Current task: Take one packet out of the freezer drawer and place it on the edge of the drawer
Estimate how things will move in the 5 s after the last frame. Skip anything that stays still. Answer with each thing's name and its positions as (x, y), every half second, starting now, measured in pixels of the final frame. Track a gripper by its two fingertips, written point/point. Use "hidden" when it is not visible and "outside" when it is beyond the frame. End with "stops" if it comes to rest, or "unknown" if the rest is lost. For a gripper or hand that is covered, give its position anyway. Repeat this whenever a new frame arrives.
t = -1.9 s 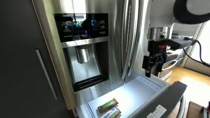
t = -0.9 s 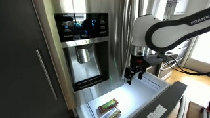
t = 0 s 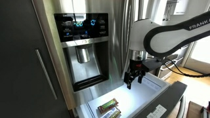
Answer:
gripper: (139, 83)/(130, 88) (137, 93)/(130, 101) (136, 93)/(128, 101) (136, 98)/(127, 105) (133, 102)/(124, 108) (125, 108)/(115, 112) (122, 111)/(112, 115) (117, 109)/(107, 112) (116, 112)/(106, 114) stops

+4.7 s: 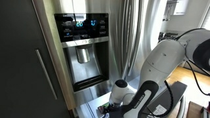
yellow and clear snack packet: (111, 115) (111, 115) (111, 115) hidden hidden hidden hidden hidden hidden (107, 111) (111, 107)
gripper: (115, 114)/(105, 115) (115, 112)/(104, 114) (116, 113)/(105, 115) (116, 112)/(105, 114) (117, 113)/(107, 115) (116, 113)/(105, 114) (113, 113)/(106, 113) (109, 111)/(106, 111) (111, 108)/(108, 107) (115, 102)/(113, 101) (116, 102)/(114, 101)

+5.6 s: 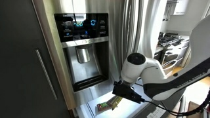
yellow and clear snack packet: (115, 102) (124, 103) (133, 105) (140, 106) (143, 106) (147, 102) (154, 102) (158, 104) (159, 107) stops
gripper: (122, 93)/(120, 92) (132, 97)/(129, 96) (146, 97)/(143, 96) (149, 97)/(146, 96) (153, 97)/(150, 95) (158, 93)/(155, 91) (165, 94)/(162, 93) (169, 96)/(165, 95) (171, 99)/(164, 96) (176, 101)/(160, 95) (172, 92)/(156, 86)

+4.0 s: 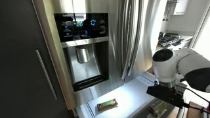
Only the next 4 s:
gripper: (171, 99)/(164, 96) (176, 101)/(160, 95) (172, 92)/(156, 86) (172, 85)/(155, 79) (172, 85)/(155, 79) (174, 79)/(157, 76) (175, 74)/(158, 74) (180, 71)/(163, 72) (182, 67)/(166, 69)

